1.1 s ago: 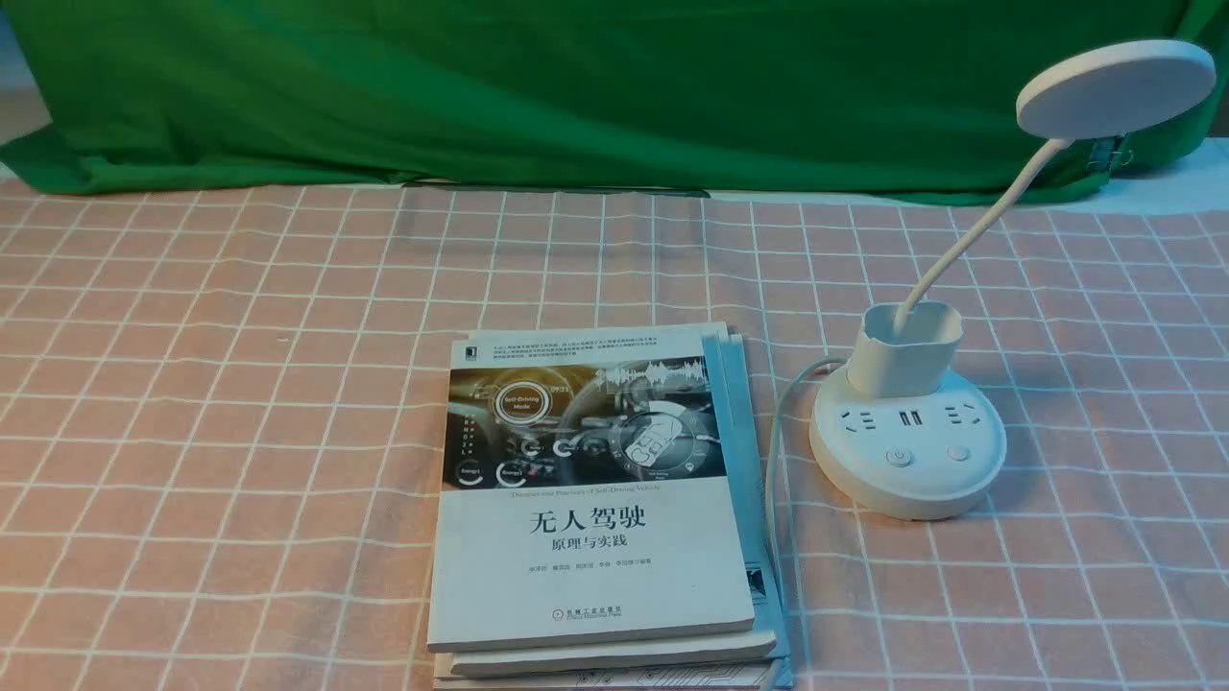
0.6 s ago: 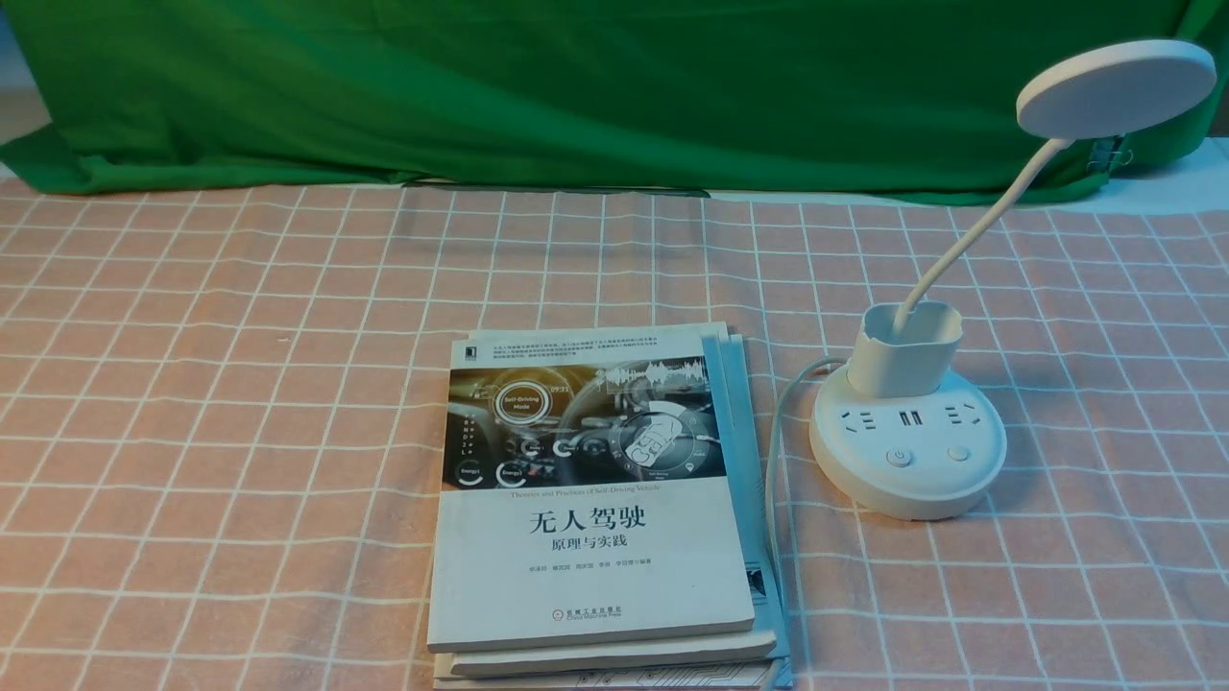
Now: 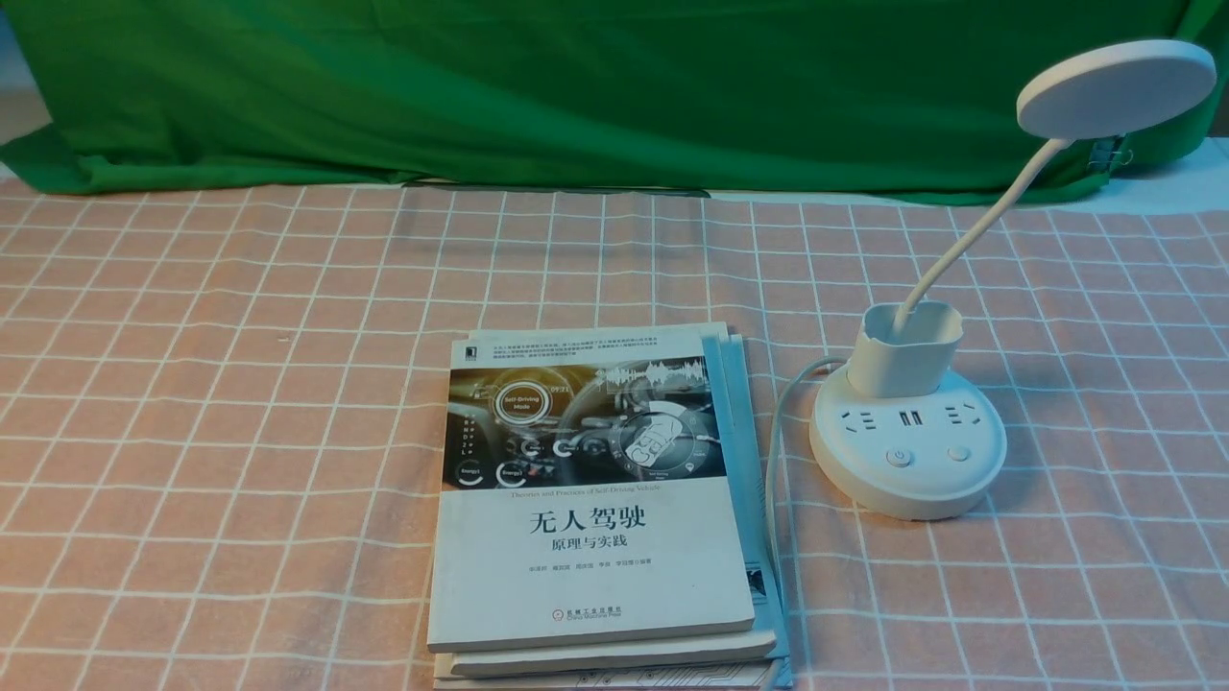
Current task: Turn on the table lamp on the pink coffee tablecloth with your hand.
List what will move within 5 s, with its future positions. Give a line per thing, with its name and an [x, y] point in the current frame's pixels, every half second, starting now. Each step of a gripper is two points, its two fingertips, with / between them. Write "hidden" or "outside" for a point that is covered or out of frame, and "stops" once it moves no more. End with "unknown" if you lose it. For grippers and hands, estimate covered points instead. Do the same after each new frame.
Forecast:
black robot gripper: outside outside outside [1217, 484]/[1204, 453] [1112, 479]/[1117, 441] [980, 473]/[1008, 426] [925, 469]/[962, 418] [921, 466]/[960, 413] [998, 469]/[1024, 408] outside outside

